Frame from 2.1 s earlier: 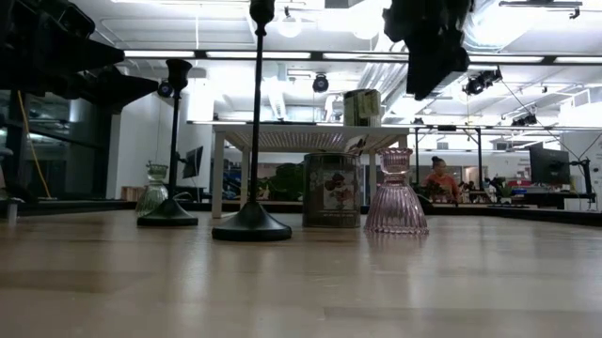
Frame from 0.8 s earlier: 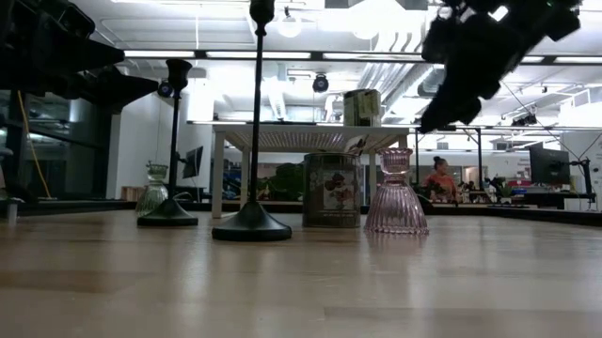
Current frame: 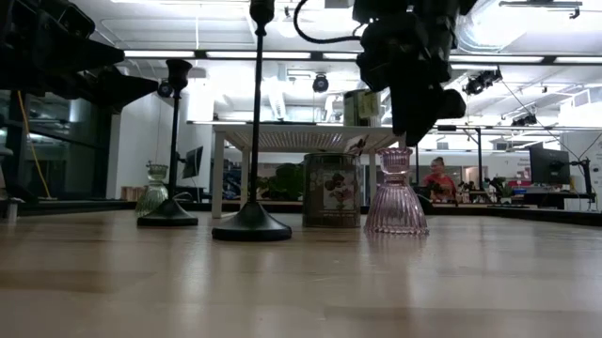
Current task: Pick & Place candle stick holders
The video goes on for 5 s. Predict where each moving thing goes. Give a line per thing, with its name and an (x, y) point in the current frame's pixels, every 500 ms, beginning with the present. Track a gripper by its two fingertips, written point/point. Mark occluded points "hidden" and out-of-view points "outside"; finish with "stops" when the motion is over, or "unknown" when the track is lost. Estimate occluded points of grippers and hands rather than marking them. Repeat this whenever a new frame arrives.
pink ribbed glass candlestick holder: (396, 193) (396, 193) (398, 193) (401, 193) (404, 193) (407, 140) (411, 87) (388, 52) (358, 33) (347, 13) (347, 10)
robot's right gripper: (397, 134)/(407, 145) (400, 151)/(412, 158) (396, 162)/(408, 169) (400, 169)/(409, 174) (404, 170)/(405, 171) (417, 143)/(418, 144) (415, 64)/(415, 65) (391, 31)/(391, 33) (368, 10)/(368, 11) outside outside

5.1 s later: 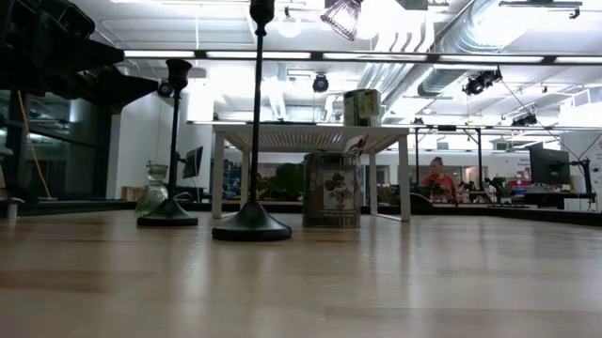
pink ribbed glass candlestick holder: (347, 10) (319, 13) (313, 41) (308, 66) (315, 81) (325, 94) (326, 103) (323, 108) (320, 112) stops
robot's right gripper: outside outside (317, 27)/(317, 28) (318, 51)/(319, 52) (317, 63)/(318, 64) (337, 77)/(338, 78) (327, 88)/(328, 89) (325, 98)/(326, 99) stops

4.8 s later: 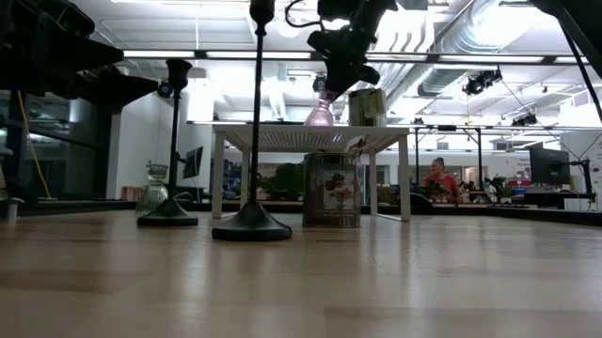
robot's right gripper: (326, 99)/(329, 101) (326, 99)/(328, 100) (324, 98)/(329, 100) (320, 87)/(329, 93) (334, 50)/(341, 59) (315, 50)/(321, 60) (301, 55)/(310, 65) (301, 69)/(311, 75) (309, 80)/(321, 86) (314, 83)/(326, 88) (318, 85)/(331, 89)

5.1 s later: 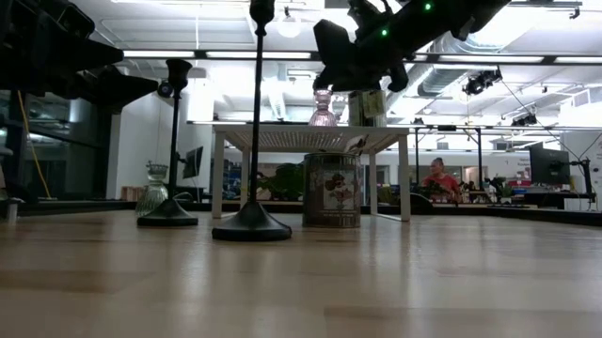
robot's right gripper: (317, 83)/(330, 88) (314, 82)/(328, 87) (321, 84)/(336, 88) (324, 86)/(326, 86) (325, 110)/(325, 110) (326, 120)/(327, 120) (327, 122)/(327, 122) (309, 94)/(309, 94) (323, 64)/(323, 64) (319, 90)/(319, 90) (316, 100)/(316, 100)

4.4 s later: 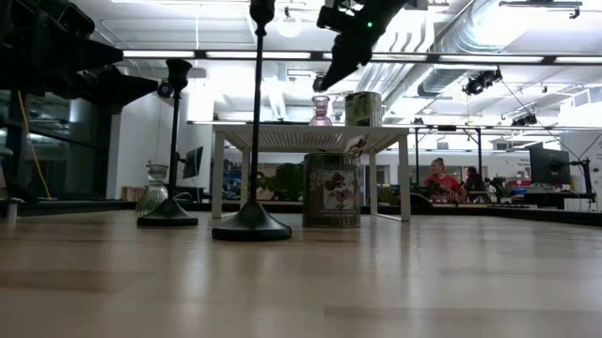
robot's right gripper: (320, 89)/(320, 89) (317, 99)/(317, 99) (318, 104)/(318, 104) (319, 103)/(319, 103) (318, 100)/(318, 100) (325, 62)/(326, 62) (366, 40)/(366, 40) (405, 45)/(405, 45) (426, 66)/(426, 66) (412, 86)/(411, 89) (385, 97)/(374, 102)

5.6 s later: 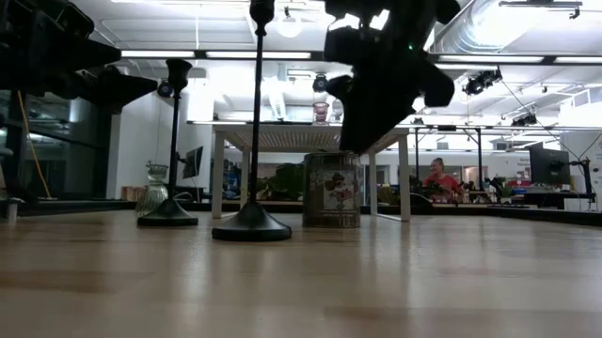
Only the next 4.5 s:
metal can with Minnie Mouse picture: (331, 190) (331, 190) (329, 190) (328, 191) (331, 191) (334, 190) (344, 192) (358, 197) (372, 197) (382, 197)
robot's right gripper: (355, 153)/(343, 151) (364, 173)/(349, 168) (366, 189)/(355, 185) (367, 190)/(360, 187) (364, 187)/(363, 187) (365, 185)/(364, 185) (378, 185)/(378, 185) (378, 185)/(378, 185) (375, 178)/(375, 177) (414, 154)/(403, 154)

